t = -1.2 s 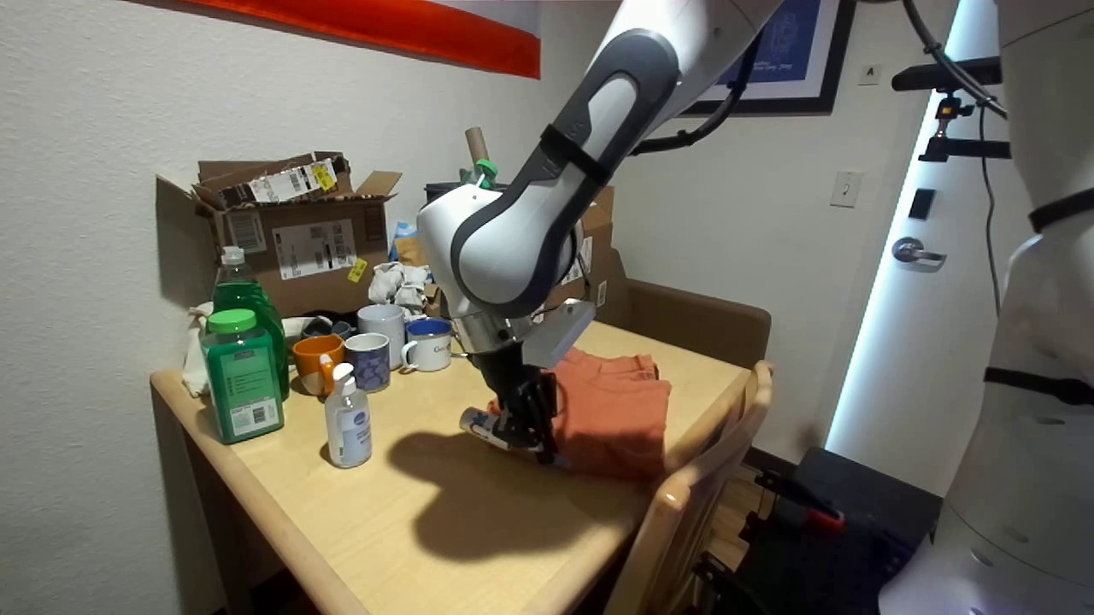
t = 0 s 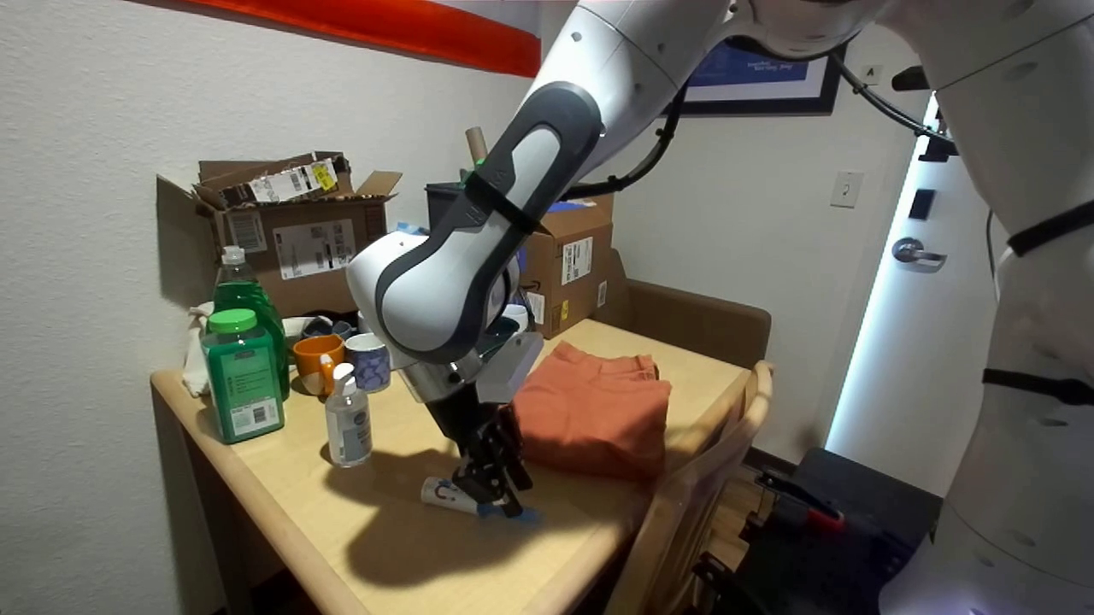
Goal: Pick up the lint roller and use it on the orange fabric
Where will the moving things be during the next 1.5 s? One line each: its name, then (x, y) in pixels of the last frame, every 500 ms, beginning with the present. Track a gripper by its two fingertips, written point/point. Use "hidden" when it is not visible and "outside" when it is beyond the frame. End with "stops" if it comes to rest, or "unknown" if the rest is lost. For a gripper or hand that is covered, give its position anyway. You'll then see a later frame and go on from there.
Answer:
gripper: (522, 489)/(514, 512) (523, 462)/(504, 509) (526, 451)/(508, 499) unknown

